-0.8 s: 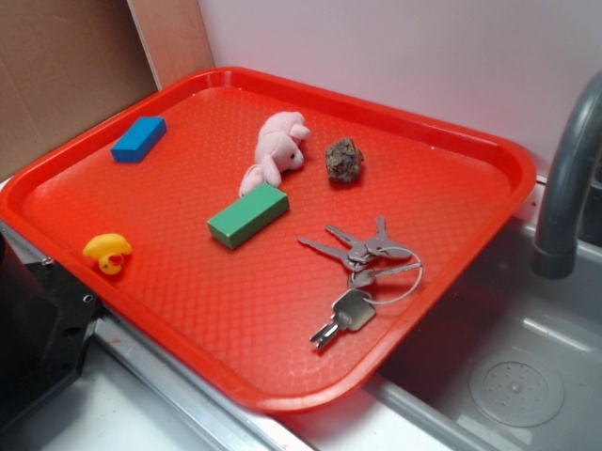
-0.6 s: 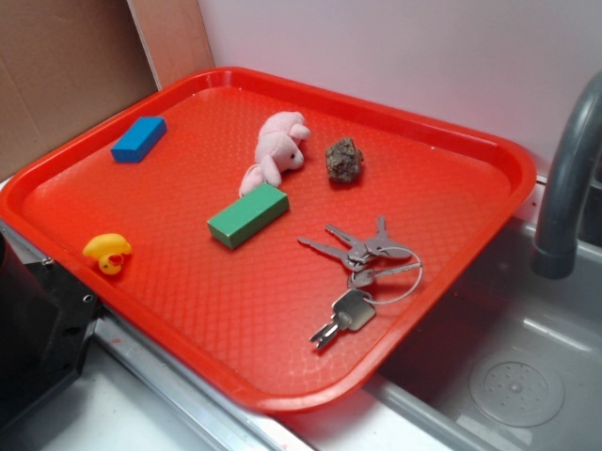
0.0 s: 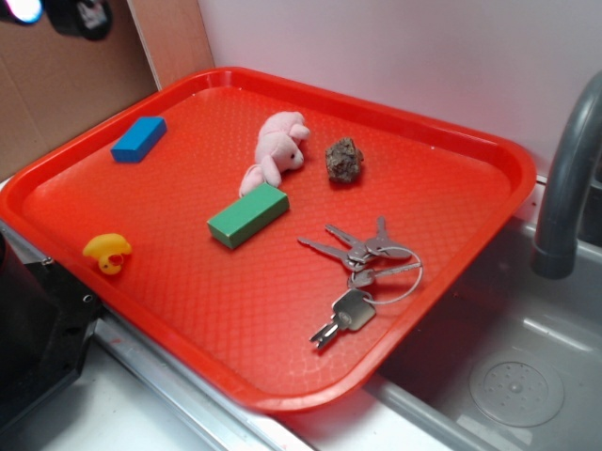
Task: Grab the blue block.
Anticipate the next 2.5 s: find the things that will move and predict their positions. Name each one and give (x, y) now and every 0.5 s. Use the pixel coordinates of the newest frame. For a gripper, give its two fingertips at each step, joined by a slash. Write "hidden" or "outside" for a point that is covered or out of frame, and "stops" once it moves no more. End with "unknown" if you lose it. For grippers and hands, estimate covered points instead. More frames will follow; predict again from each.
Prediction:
blue block: (139, 139) (139, 139) (139, 139) (154, 137) (136, 118) (115, 48)
robot's right gripper: (36, 23)/(93, 35) (100, 112)/(151, 124) (107, 146)/(157, 159) (135, 143)/(182, 156) (131, 145)/(167, 152) (99, 58)/(136, 70)

